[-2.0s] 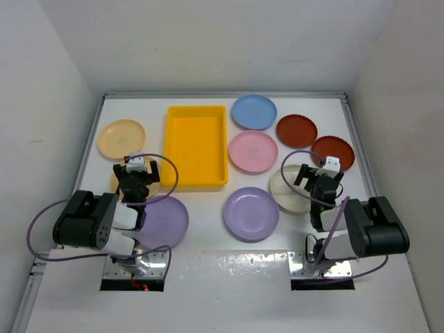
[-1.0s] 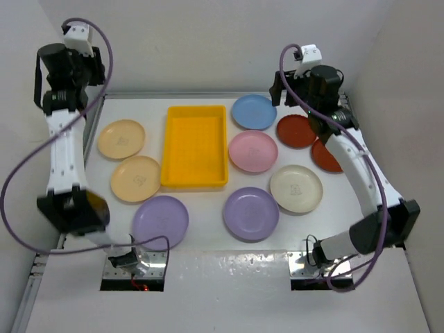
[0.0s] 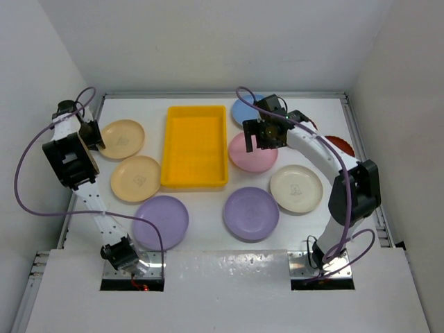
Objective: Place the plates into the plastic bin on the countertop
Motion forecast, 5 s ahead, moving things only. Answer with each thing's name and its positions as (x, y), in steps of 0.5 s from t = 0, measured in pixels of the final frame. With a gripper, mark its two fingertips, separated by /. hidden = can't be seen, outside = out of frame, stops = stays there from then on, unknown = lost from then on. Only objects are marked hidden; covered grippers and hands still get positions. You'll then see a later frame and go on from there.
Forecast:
light orange plate: (121, 139) (133, 121) (165, 94) (194, 151) (198, 155) stops
pink plate: (253, 151) (253, 151) (253, 151) (253, 150) (251, 145) (238, 116) (196, 143) (198, 148) (197, 154) stops
light orange plate: (136, 178) (136, 178) (136, 178) (136, 178) (136, 178) (136, 178) (136, 178) (136, 178) (136, 178) (136, 178) (133, 147)
robot's left gripper: (98, 149)/(104, 147) (97, 132)/(97, 132) (152, 87)/(152, 87) (174, 140)/(174, 140) (175, 139)/(180, 141) (153, 110)/(167, 113) (102, 137)/(120, 135) (99, 146)/(117, 144) (100, 147)/(118, 145) (113, 174)/(122, 174) (101, 140)/(101, 140)
robot's right gripper: (250, 149)/(271, 147) (266, 145)/(280, 147) (275, 151)/(288, 154) (271, 152)/(282, 155) (277, 151)/(277, 151) (262, 106)/(262, 106) (220, 136)/(220, 136) (219, 139)/(219, 139) (212, 142)/(223, 138) (210, 123)/(224, 118) (235, 126)/(250, 124)

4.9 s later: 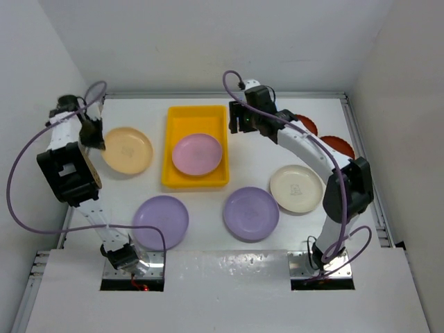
light orange plate: (127, 151) (182, 116) (192, 140) (197, 152) stops
purple plate: (251, 214) (251, 214) (251, 214) (251, 214) (249, 216) (241, 222) (212, 168) (195, 145) (194, 148) (197, 152) (197, 152)
robot's left gripper: (104, 147)/(104, 147) (159, 107)/(159, 107) (177, 138)/(177, 138) (172, 142)/(178, 144) (171, 136)/(180, 140) (154, 125)/(163, 128) (142, 123)/(152, 125) (131, 130)/(141, 131) (129, 131)/(139, 132) (127, 132)/(138, 133) (127, 173)/(137, 179)
robot's right gripper: (232, 125)/(247, 122) (256, 134)/(271, 135) (259, 137)/(274, 138) (251, 162)/(269, 158) (248, 194)/(257, 188) (254, 199)/(254, 199) (238, 154)/(238, 154) (218, 139)/(218, 139) (218, 144)/(218, 144) (213, 144)/(222, 143) (212, 148)/(223, 145)

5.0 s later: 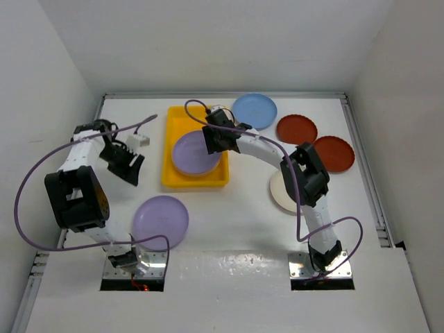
purple plate: (160, 222) (160, 222) (155, 223) (162, 213) (186, 174) (195, 148) stops
cream plate: (296, 189) (296, 189) (296, 189) (296, 189) (296, 189) (296, 189) (296, 189) (296, 189) (296, 187) (296, 180) (267, 157)
robot's left gripper: (127, 178)/(137, 184) (135, 203)/(143, 210) (142, 209)/(142, 209) (150, 191)/(150, 191) (170, 151)/(170, 151) (175, 135)/(175, 135) (169, 137)/(176, 140) (192, 137)/(198, 143) (177, 123)/(184, 128) (156, 116)/(165, 121) (146, 117)/(155, 121)
robot's right gripper: (212, 148)/(223, 145) (211, 146)/(224, 143) (216, 136)/(230, 134) (219, 137)/(233, 135) (232, 131)/(246, 131) (247, 136)/(260, 136) (248, 137)/(261, 137) (273, 151)/(289, 155) (318, 187)/(329, 197) (317, 194)/(317, 194) (299, 156)/(299, 156)

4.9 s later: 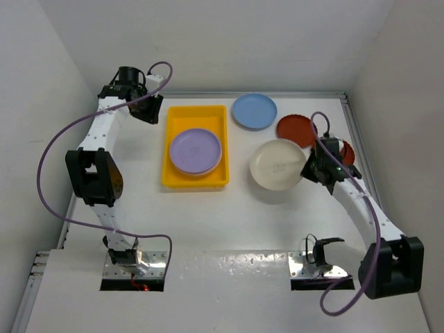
cream plate: (278, 164) (215, 122) (197, 140) (195, 149) stops
blue plate: (254, 112) (254, 112) (254, 112) (254, 112) (254, 112) (254, 112) (254, 112) (252, 110) (245, 106) (194, 121) (196, 142)
robot's left gripper: (148, 117)/(156, 121) (141, 119)/(150, 122) (129, 123)/(139, 125) (129, 123)/(139, 125) (130, 123)/(139, 126) (128, 125)/(138, 128) (122, 127)/(132, 129) (112, 136)/(122, 137) (112, 158)/(121, 158) stops
robot's right gripper: (304, 172)/(304, 172) (238, 122)/(238, 122) (219, 137)/(219, 137) (215, 142)/(223, 142) (218, 141)/(226, 140) (264, 100)/(266, 102) (266, 120)/(271, 128) (265, 123)/(265, 123) (264, 117)/(264, 117) (220, 120)/(220, 120) (221, 137)/(222, 138)

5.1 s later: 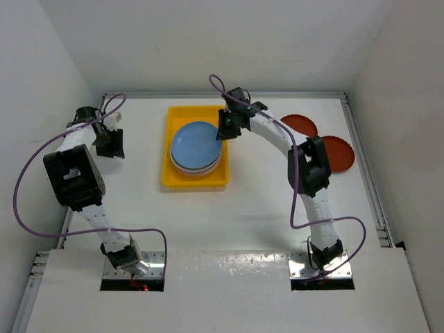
dark red plate: (297, 131) (297, 131) (297, 131) (297, 131) (292, 130) (258, 122) (207, 115) (191, 141) (193, 147) stops
robot's right gripper: (218, 138)/(221, 138) (214, 141)/(220, 140) (249, 111)/(262, 117) (295, 141)/(301, 151) (300, 144)/(302, 148) (286, 137)/(286, 137) (223, 116)/(223, 116) (214, 136)/(214, 136) (211, 138)/(216, 138) (227, 117)/(245, 117) (318, 157)/(330, 169)

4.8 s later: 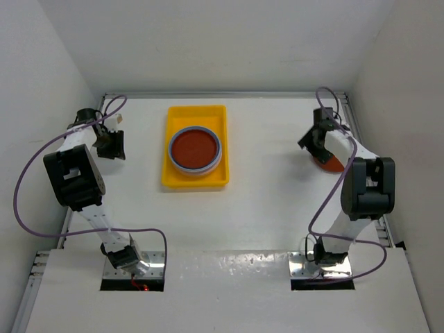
dark red plate: (333, 154) (333, 154) (329, 152) (278, 118) (230, 128) (193, 140) (194, 146) stops
robot's left gripper: (115, 157)/(124, 158) (95, 176)/(105, 178) (83, 176)/(94, 178) (87, 165)/(98, 167) (93, 165)/(104, 167) (94, 165)/(105, 166) (95, 165)/(105, 166) (95, 165)/(106, 166) (98, 165)/(109, 166) (106, 155)/(116, 157) unknown
robot's right gripper: (304, 148)/(318, 160) (338, 159)/(347, 173) (341, 170)/(342, 171) (305, 139)/(305, 139) (222, 122)/(222, 122) (216, 135)/(216, 135) (211, 140)/(216, 139) (209, 137)/(220, 136) (264, 101)/(286, 109) (303, 160)/(323, 172) unknown

